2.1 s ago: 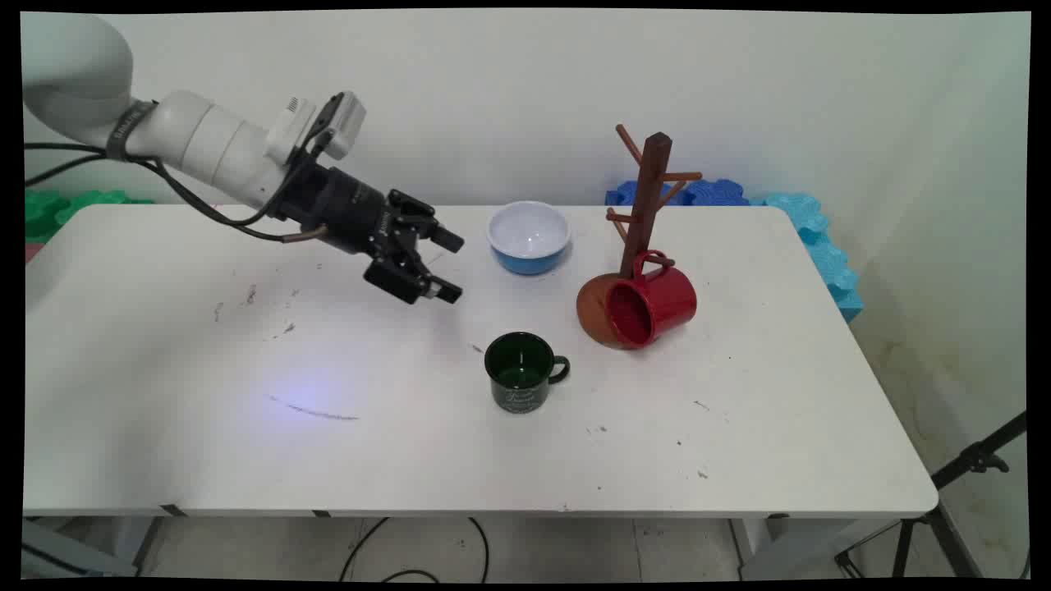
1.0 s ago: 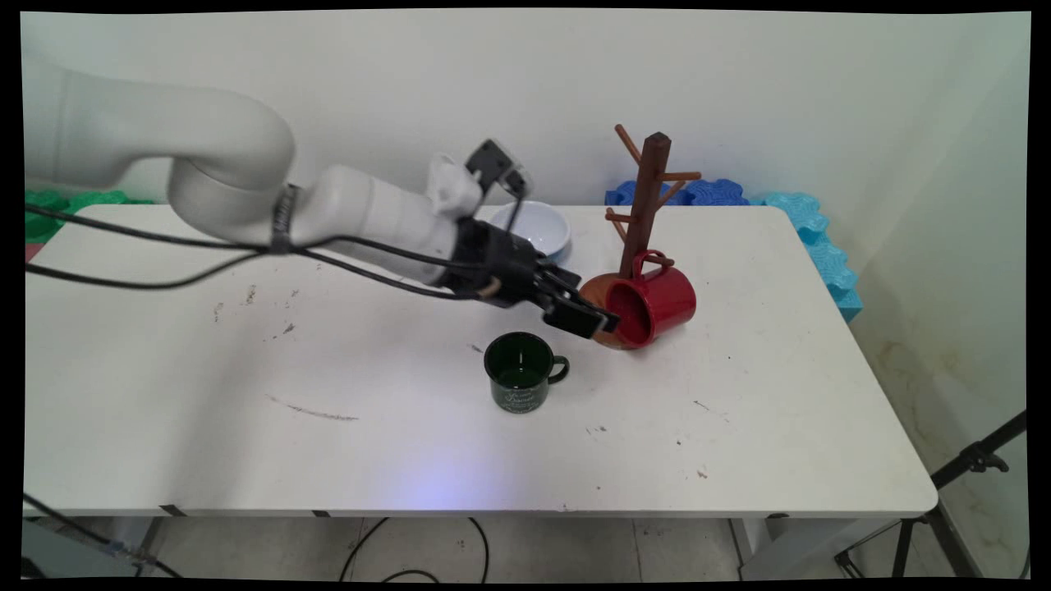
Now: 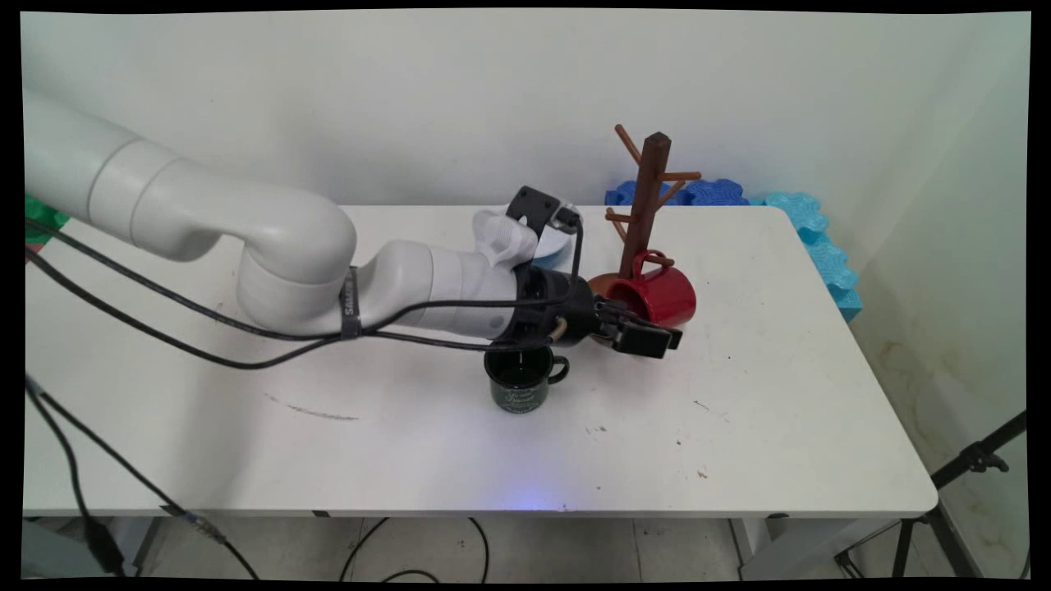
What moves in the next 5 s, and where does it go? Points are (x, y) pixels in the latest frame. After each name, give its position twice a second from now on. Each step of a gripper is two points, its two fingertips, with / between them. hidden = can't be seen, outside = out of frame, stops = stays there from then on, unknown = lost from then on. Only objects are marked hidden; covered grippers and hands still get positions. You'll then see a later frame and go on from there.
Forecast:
red mug: (652, 302) (652, 302) (652, 302) (652, 302) (652, 302) (652, 302) (652, 302) (652, 302) (658, 297) (665, 292) (677, 287)
black robot gripper: (678, 340)/(634, 310) (674, 341)/(630, 308) (670, 342)/(626, 306) (667, 343)/(623, 304) (670, 342)/(625, 307) (681, 341)/(636, 307) (693, 340)/(649, 307) (705, 340)/(661, 307) (698, 328)/(668, 306) (688, 316)/(674, 304) (698, 310)/(686, 301)

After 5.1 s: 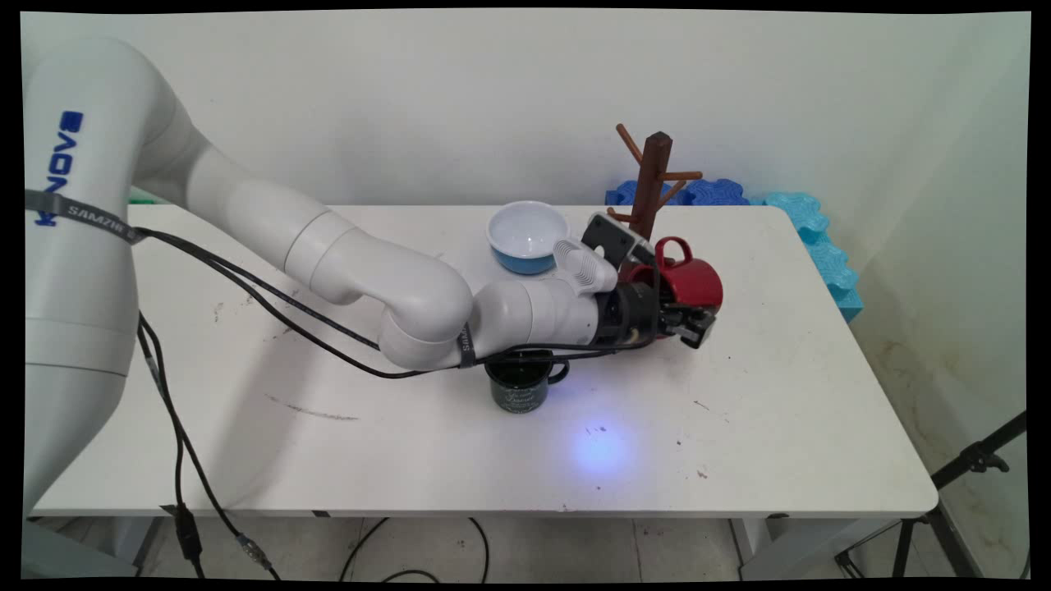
red mug: (680, 286) (689, 289) (694, 297) (684, 305) (666, 303) (653, 292) (637, 276) (616, 262) (583, 256) (538, 248) (512, 247)
black robot gripper: (701, 309)/(690, 300) (712, 313)/(699, 304) (717, 324)/(703, 314) (707, 335)/(692, 324) (687, 336)/(673, 324) (669, 328)/(657, 317) (649, 317)/(639, 305) (622, 306)/(615, 295) (579, 303)/(575, 291) (526, 296)/(525, 284) (497, 290)/(498, 278)

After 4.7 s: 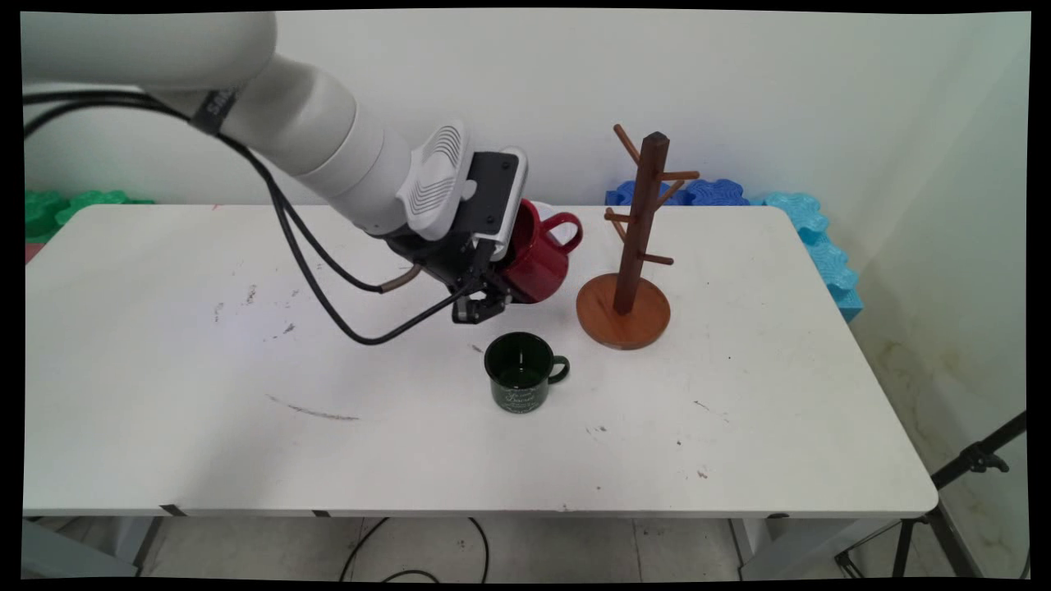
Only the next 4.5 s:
red mug: (525, 250) (505, 246) (491, 250) (491, 256) (497, 264) (504, 274) (507, 284) (509, 291) stops
black robot gripper: (512, 297)/(512, 286) (489, 286)/(491, 275) (473, 286)/(476, 276) (475, 290)/(478, 280) (482, 297)/(486, 287) (490, 305)/(493, 295) (492, 314)/(496, 305) (494, 320)/(497, 310) stops

